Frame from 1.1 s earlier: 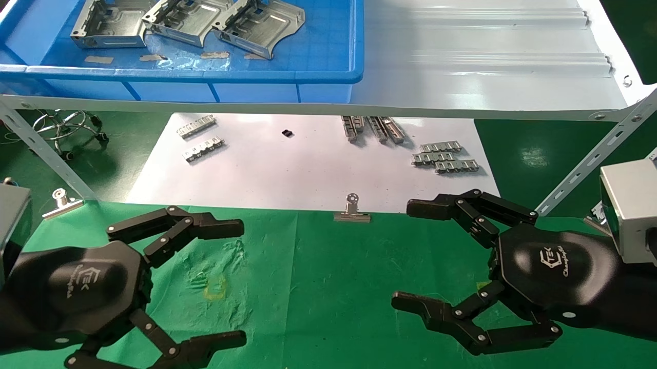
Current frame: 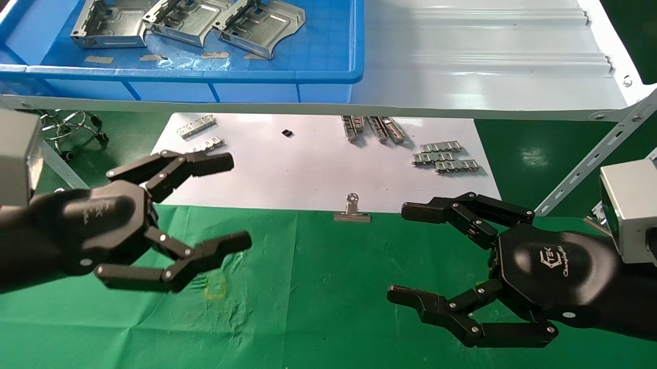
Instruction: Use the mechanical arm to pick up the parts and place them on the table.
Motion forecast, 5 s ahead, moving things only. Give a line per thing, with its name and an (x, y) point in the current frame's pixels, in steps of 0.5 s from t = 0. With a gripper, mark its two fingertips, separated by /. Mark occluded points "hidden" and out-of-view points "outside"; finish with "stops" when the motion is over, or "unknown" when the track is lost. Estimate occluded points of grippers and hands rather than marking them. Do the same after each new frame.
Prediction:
stamped metal bracket: (113, 23) (113, 23) (113, 23) (113, 23) (113, 23) (113, 23) (115, 21) (123, 14) (131, 6) (156, 67) (203, 230)
robot's left gripper: (239, 222)/(224, 162) (254, 80)/(224, 45) (201, 11)/outside outside (124, 2)/outside (118, 23)/(78, 13) (102, 24)/(78, 18) (83, 12)/(74, 9) outside (157, 10)/(153, 4) (204, 183)/(203, 175)
robot's right gripper: (364, 296)/(375, 215) (357, 279)/(365, 226) (354, 259)/(357, 241) (355, 252)/(356, 248) stops

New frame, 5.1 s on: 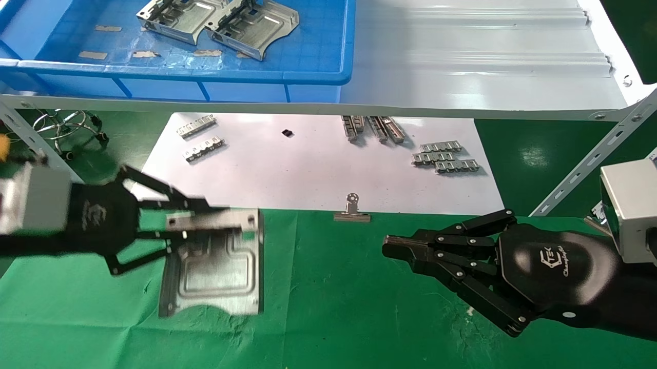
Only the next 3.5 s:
stamped metal bracket: (212, 262) (209, 300) (211, 295) (214, 290) stops
robot's left gripper: (207, 214)/(207, 206) (210, 274)/(211, 267) (211, 275)/(212, 269) (210, 272)/(211, 262) (215, 280)/(215, 252) (222, 290)/(220, 240) (226, 300)/(223, 236) (226, 317)/(225, 241)
robot's right gripper: (355, 252)/(355, 248) (355, 252)/(355, 248) (355, 252)/(355, 248) (355, 252)/(355, 248) (355, 252)/(355, 248) (354, 255)/(356, 244) (355, 272)/(362, 231) (362, 292)/(372, 218)

